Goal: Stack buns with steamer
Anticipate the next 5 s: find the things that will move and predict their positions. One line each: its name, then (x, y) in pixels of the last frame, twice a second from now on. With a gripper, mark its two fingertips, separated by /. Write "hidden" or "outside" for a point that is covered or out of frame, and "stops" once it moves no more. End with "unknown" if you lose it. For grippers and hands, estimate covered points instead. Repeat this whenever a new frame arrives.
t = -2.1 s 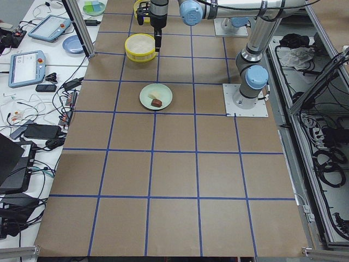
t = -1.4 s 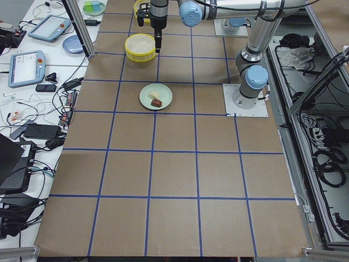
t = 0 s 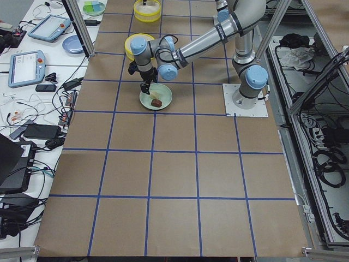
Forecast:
white bun: (154, 94) (151, 92) (149, 90) (142, 68) (137, 52) hidden hidden hidden hidden hidden hidden
yellow steamer tier: (147, 10) (147, 10) (147, 10) (146, 7) (145, 6) (144, 7) (143, 9) (143, 12) (142, 19) (141, 26) (140, 32)
robot's left gripper: (149, 94)/(155, 83) (151, 99)/(157, 89) (150, 93)/(151, 91) (139, 72)/(139, 71) (133, 45)/(133, 44) (137, 45)/(136, 44) (138, 51)/(136, 40) (138, 50)/(135, 37) (133, 61)/(131, 49) (137, 90)/(139, 78) (149, 107)/(151, 95)
robot's right gripper: (145, 6)/(144, 1) (145, 7)/(143, 4) (145, 6)/(144, 5) (143, 2)/(143, 1) (144, 1)/(143, 1) (144, 3)/(144, 2) (144, 5)/(144, 4) (143, 5)/(143, 5) (144, 12)/(144, 11) (142, 23)/(143, 23) (142, 29)/(142, 28)

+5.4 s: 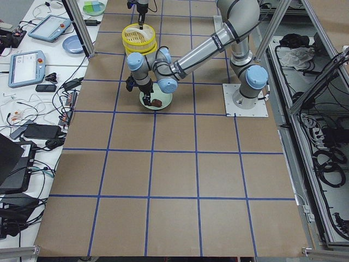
brown bun: (156, 103) (156, 103) (156, 103) (156, 103) (156, 103) (156, 103) (155, 101) (148, 90) (139, 62) (137, 48) (137, 43)
robot's left gripper: (150, 105)/(152, 93) (154, 103)/(156, 91) (156, 107)/(158, 95) (156, 108)/(158, 96) (155, 107)/(158, 96) (156, 106)/(158, 94) (154, 107)/(156, 98) (146, 96)/(146, 94) (135, 63)/(135, 61) (131, 39)/(131, 38) (134, 36)/(134, 35)
robot's right gripper: (142, 31)/(143, 30) (143, 32)/(143, 31) (144, 32)/(144, 31) (144, 32)/(144, 31) (145, 33)/(146, 32) (145, 33)/(147, 30) (142, 28)/(145, 21) (151, 5)/outside outside stops

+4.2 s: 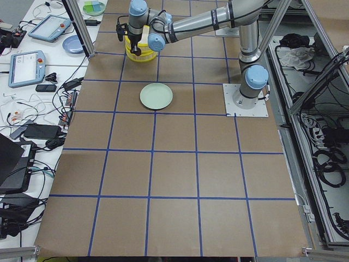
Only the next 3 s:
brown bun: (136, 51) (137, 46) (137, 41) stops
robot's left gripper: (133, 53)/(133, 51) (132, 36)/(132, 35) (135, 38)/(134, 36) (134, 42)/(131, 31) (131, 46)/(128, 32) (136, 60)/(137, 49) (152, 54)/(154, 43)

